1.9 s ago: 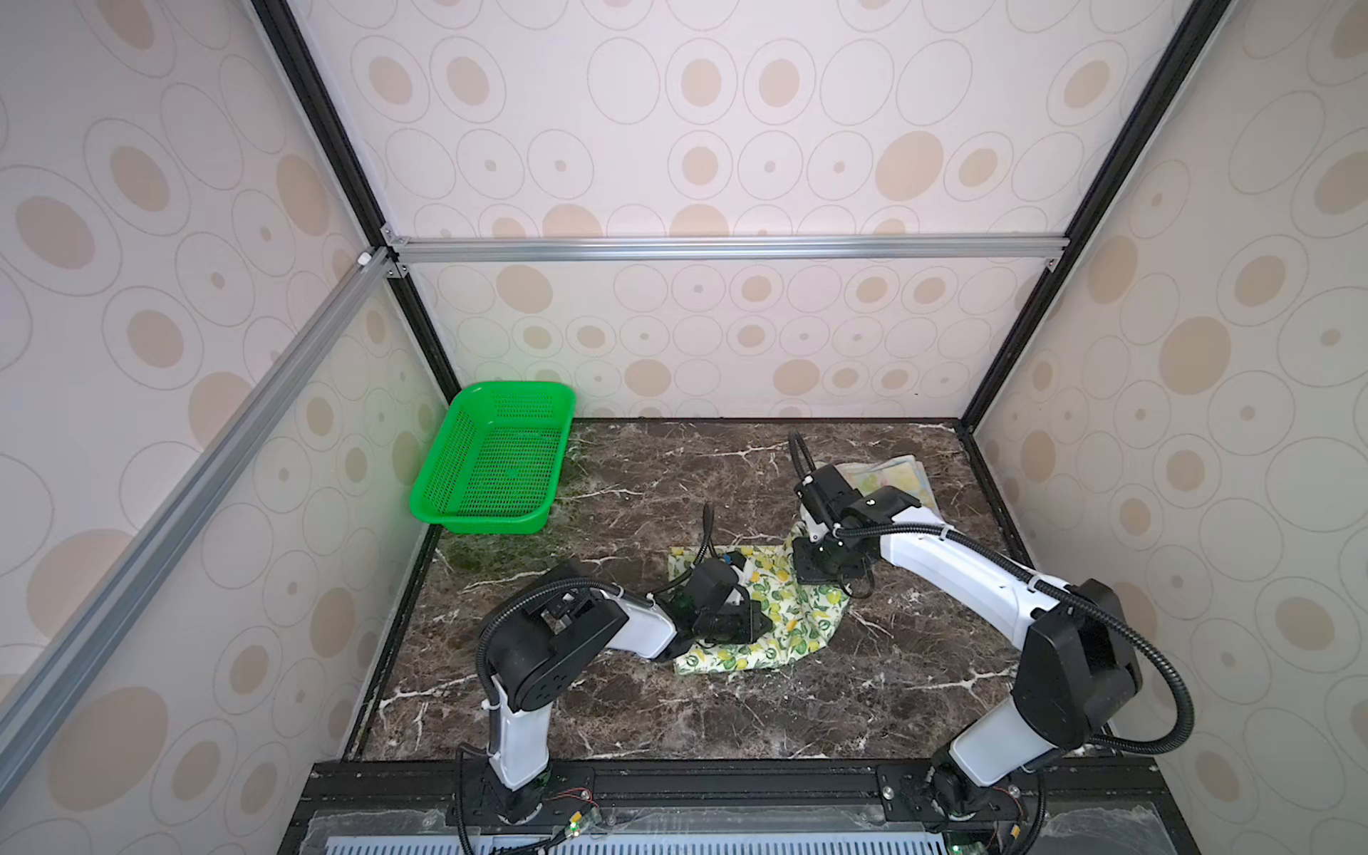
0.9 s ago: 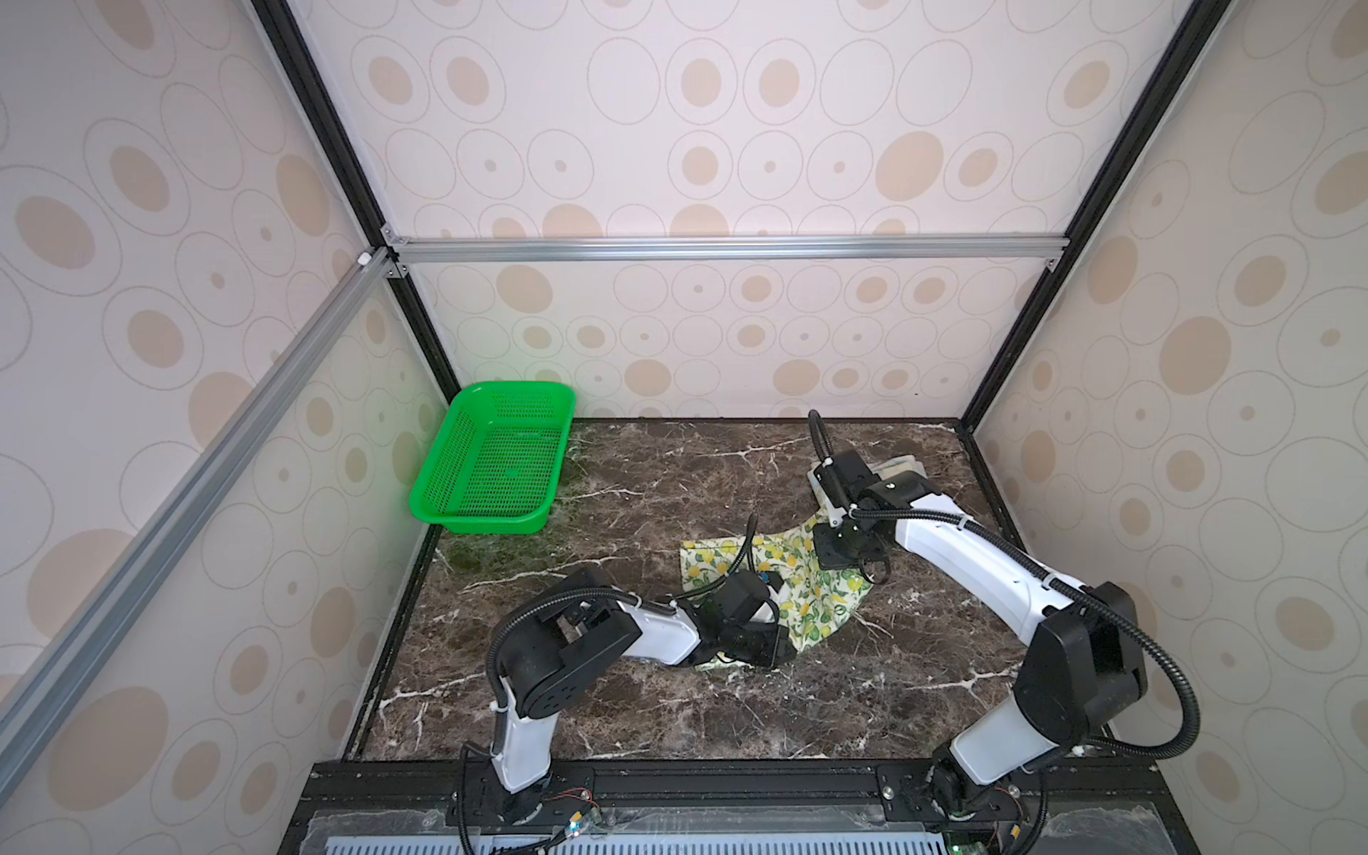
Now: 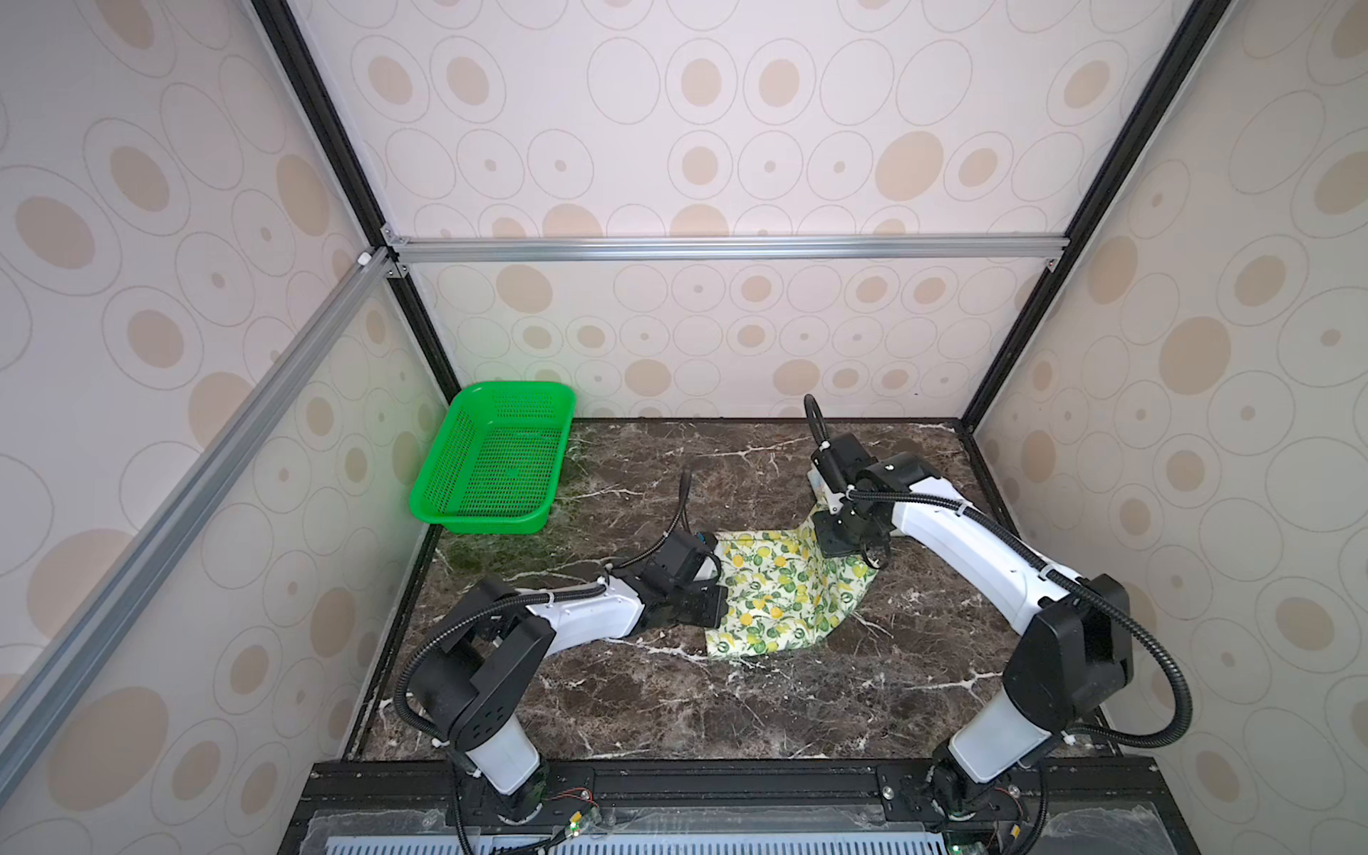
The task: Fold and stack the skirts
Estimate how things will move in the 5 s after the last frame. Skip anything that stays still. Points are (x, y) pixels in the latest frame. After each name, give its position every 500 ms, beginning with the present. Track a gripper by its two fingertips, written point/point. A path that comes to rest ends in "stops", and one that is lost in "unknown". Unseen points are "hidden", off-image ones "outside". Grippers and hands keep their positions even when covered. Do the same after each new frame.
lemon print skirt: (787, 588) (782, 592) (773, 598) (765, 601) (762, 601) stops
robot's left gripper: (727, 611)/(728, 611) (736, 637)/(736, 637) (749, 643)/(750, 643) (749, 643)/(750, 643) (739, 642)/(740, 642) (741, 645)/(742, 646) (743, 645)/(744, 645) (738, 647)/(739, 647) (724, 650)/(724, 650) (708, 637)/(709, 637) (701, 618)/(701, 618)
robot's right gripper: (837, 547)/(838, 546) (824, 545)/(825, 544) (786, 565)/(788, 565) (756, 580)/(757, 580) (754, 580)/(756, 580) (751, 580)/(753, 581) (741, 590)/(742, 590) (736, 593)/(738, 593) (735, 598)/(736, 598) (720, 601)/(740, 602) (712, 581)/(736, 584)

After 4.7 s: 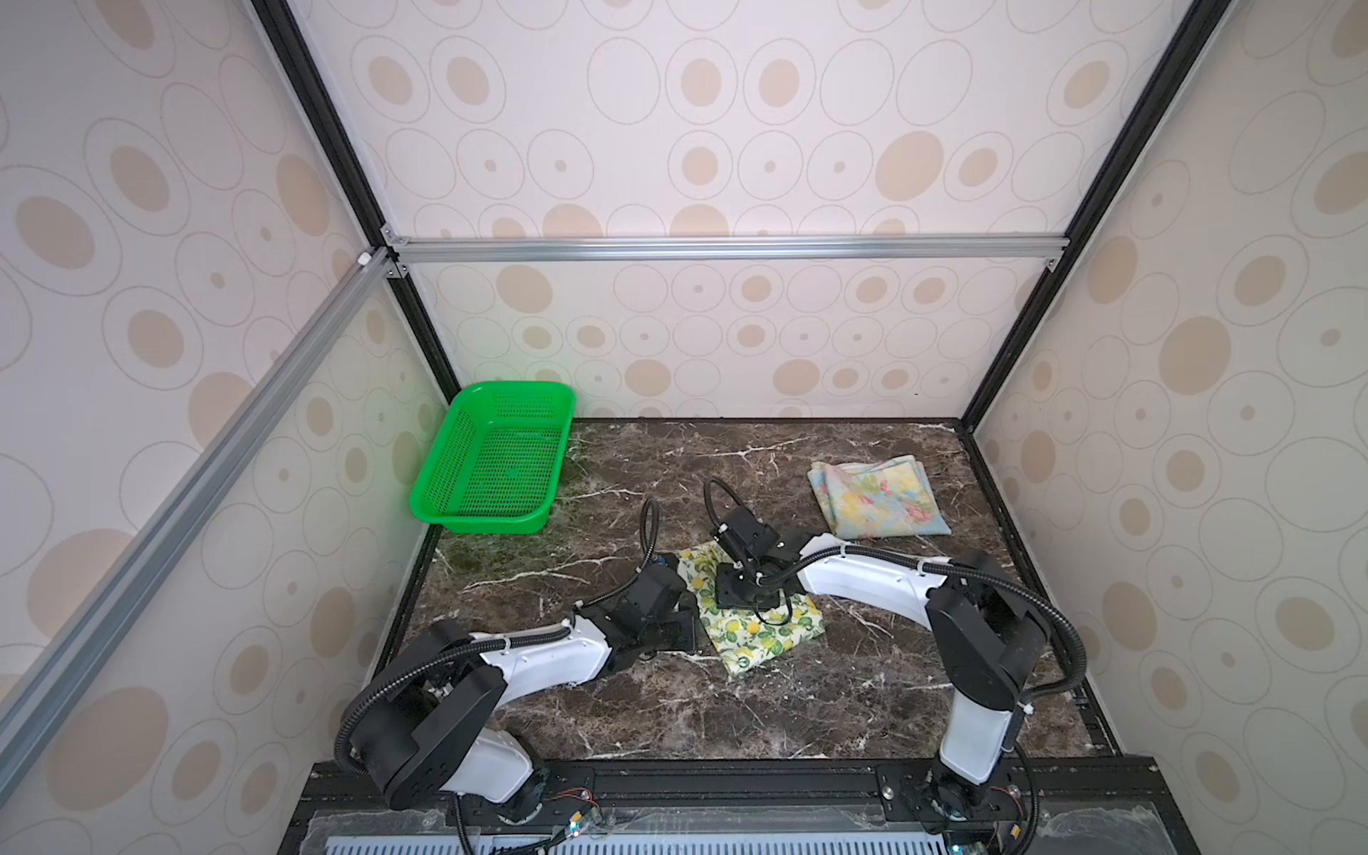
robot's left gripper: (697, 627)/(698, 627) (705, 601)/(706, 601) (711, 579)/(711, 579) (711, 576)/(712, 576) (711, 571)/(711, 571) (715, 562)/(716, 562) (738, 560)/(739, 560) (750, 632)/(751, 632) (734, 637)/(735, 637) (702, 609)/(703, 609) (702, 588)/(702, 588)
robot's right gripper: (717, 598)/(739, 600) (718, 566)/(742, 569) (754, 566)/(764, 567) (749, 604)/(755, 605) (748, 636)/(754, 636) (734, 644)/(736, 644) (764, 571)/(769, 572) (764, 560)/(765, 560) (772, 567)/(772, 567) (799, 602)/(800, 603) (778, 606)/(778, 607)

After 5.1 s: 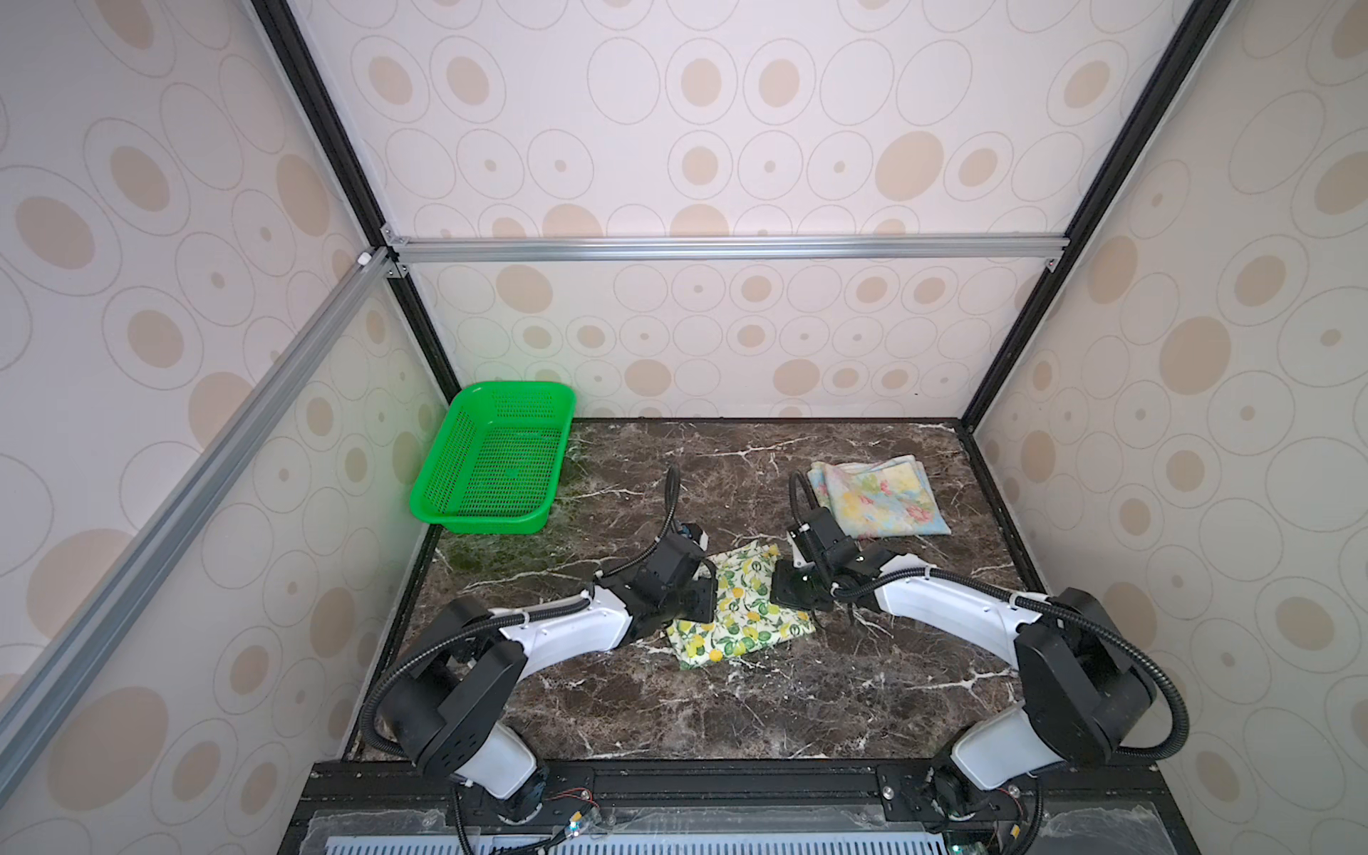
lemon print skirt: (740, 607) (740, 607) (736, 610) (735, 611) (735, 611) (735, 611) (735, 611) (742, 600) (774, 542) (808, 500) (836, 478)
robot's left gripper: (710, 595)/(711, 595) (700, 642)/(700, 642) (683, 632)/(684, 632) (729, 607)/(730, 607) (741, 615)/(742, 615) (742, 615)/(743, 615) (743, 616)/(744, 616) (742, 613)/(743, 613) (738, 598)/(738, 598) stops
robot's right gripper: (774, 593)/(774, 594) (770, 588)/(771, 588) (777, 606)/(778, 606) (781, 593)/(807, 602) (776, 607)/(800, 616) (772, 605)/(788, 612) (764, 604)/(778, 609) (773, 588)/(774, 588) (805, 523)/(806, 523) (835, 478)/(836, 478) (860, 451)/(861, 451)

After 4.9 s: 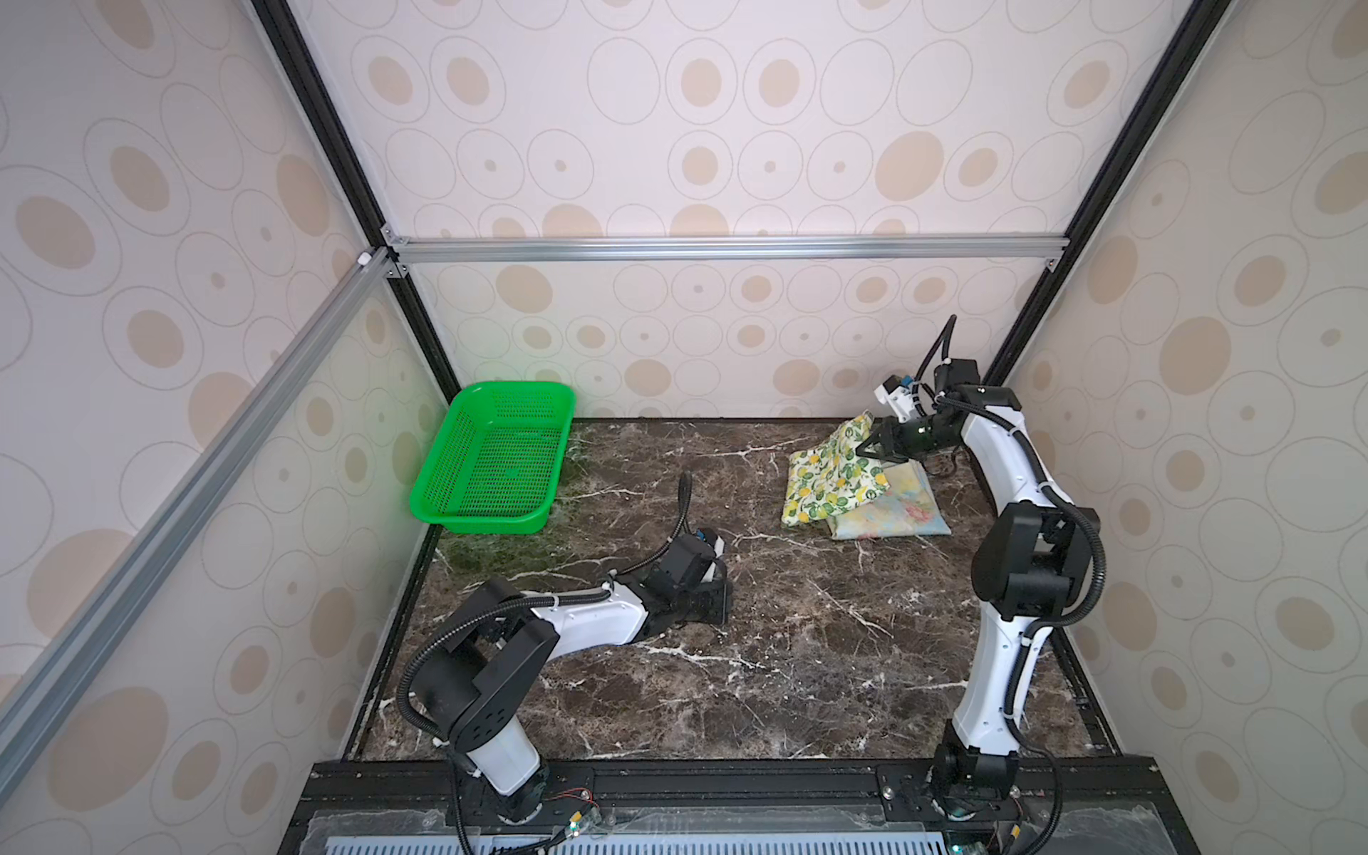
lemon print skirt: (836, 477) (838, 481) (851, 489) (876, 473) (879, 466) (898, 453) (902, 487) (898, 479) (893, 482) (901, 497) (904, 500)
robot's left gripper: (730, 602)/(731, 602) (735, 593)/(736, 593) (737, 593)/(738, 593) (742, 586)/(743, 586) (745, 589)/(746, 589) (747, 589)/(748, 589) (755, 588)/(756, 588) (757, 591)/(758, 591) (758, 591)/(758, 591) (766, 583)/(767, 583) (769, 581)/(770, 581)
robot's right gripper: (856, 452)/(857, 452) (861, 458)/(862, 458) (882, 471)/(883, 471) (907, 453)/(907, 453) (897, 439)/(897, 439) (922, 428)/(922, 429) (937, 470)/(937, 470) (920, 446)/(921, 447) (926, 466)/(927, 466) (928, 497)/(936, 507) (946, 489)/(961, 503)

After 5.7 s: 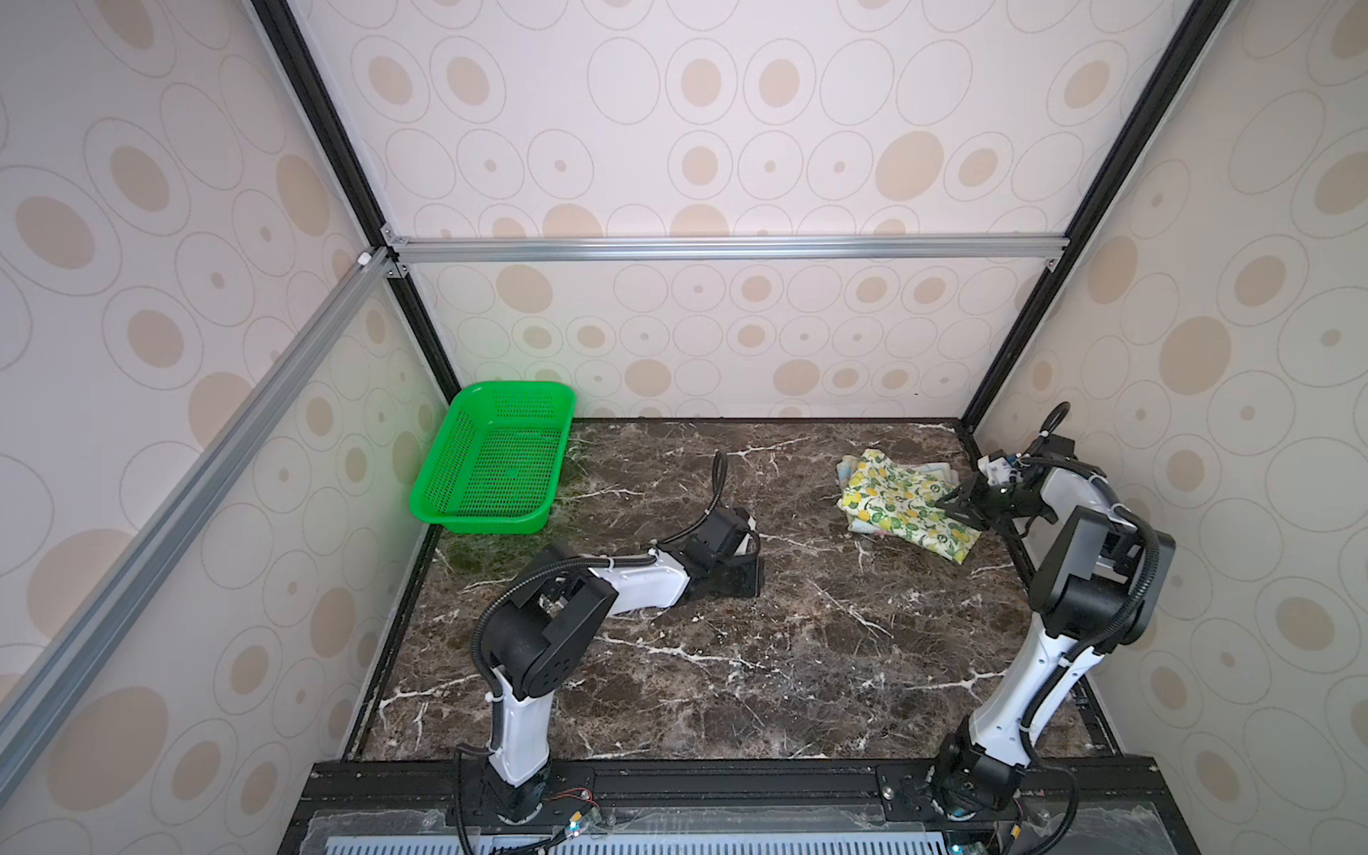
robot's left gripper: (762, 581)/(762, 581) (743, 546)/(744, 546) (738, 548)/(739, 547) (740, 544)/(741, 544) (737, 552)/(737, 552) (734, 553)/(735, 553) (733, 552)/(734, 552) (719, 542)/(721, 541) (611, 504)/(656, 491) (512, 521)/(568, 508) (493, 541)/(548, 529)
robot's right gripper: (937, 504)/(945, 513) (946, 505)/(960, 519) (944, 502)/(960, 520) (951, 491)/(968, 508) (946, 506)/(950, 509) (956, 512)/(956, 512) (960, 525)/(961, 526) (955, 516)/(975, 535) (949, 528)/(992, 560) (906, 549)/(953, 568) (880, 535)/(931, 544)

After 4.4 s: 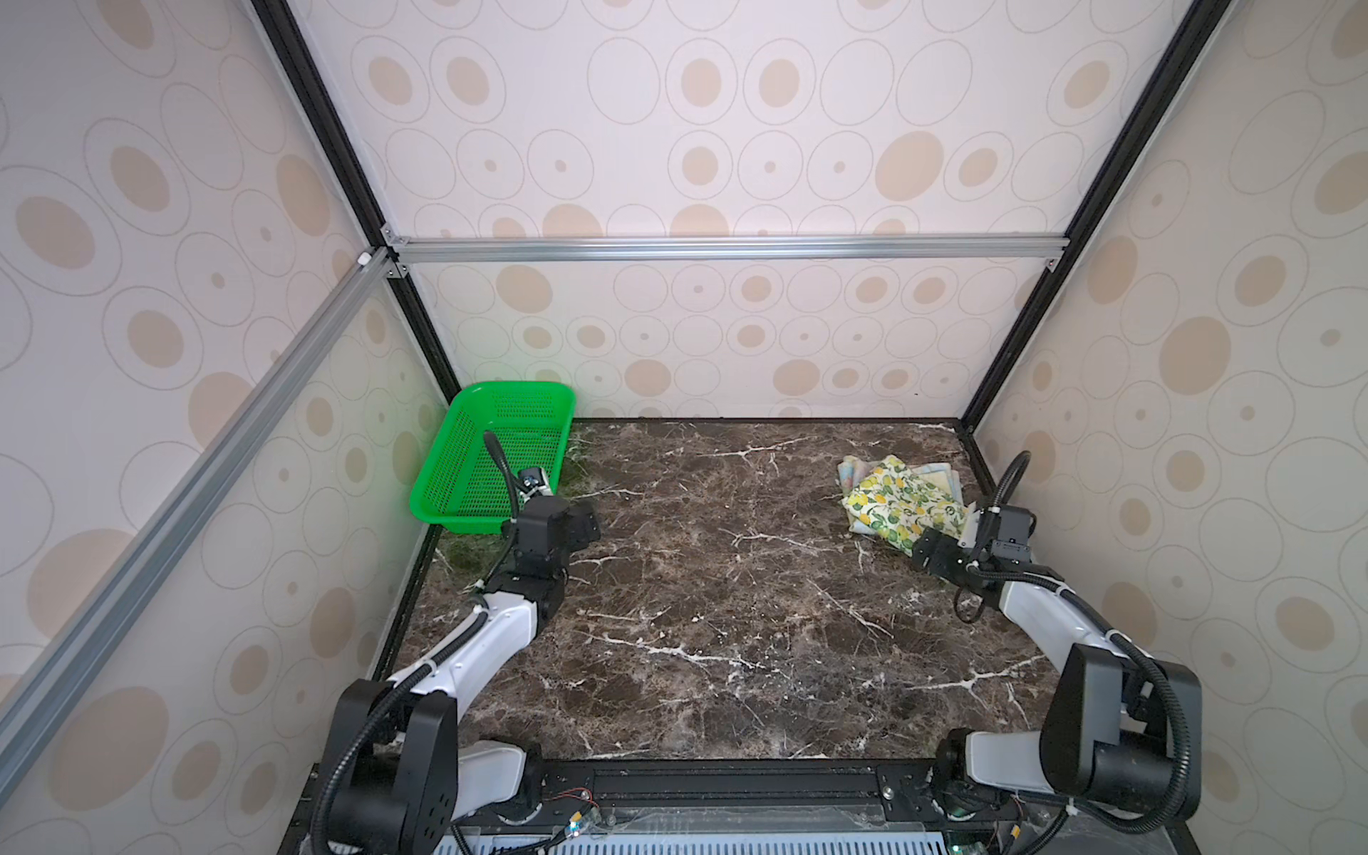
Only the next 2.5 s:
robot's left gripper: (528, 517)/(581, 503) (486, 535)/(543, 522) (507, 542)/(561, 533) stops
robot's right gripper: (916, 547)/(962, 569) (883, 543)/(932, 553) (874, 527)/(925, 531) stops

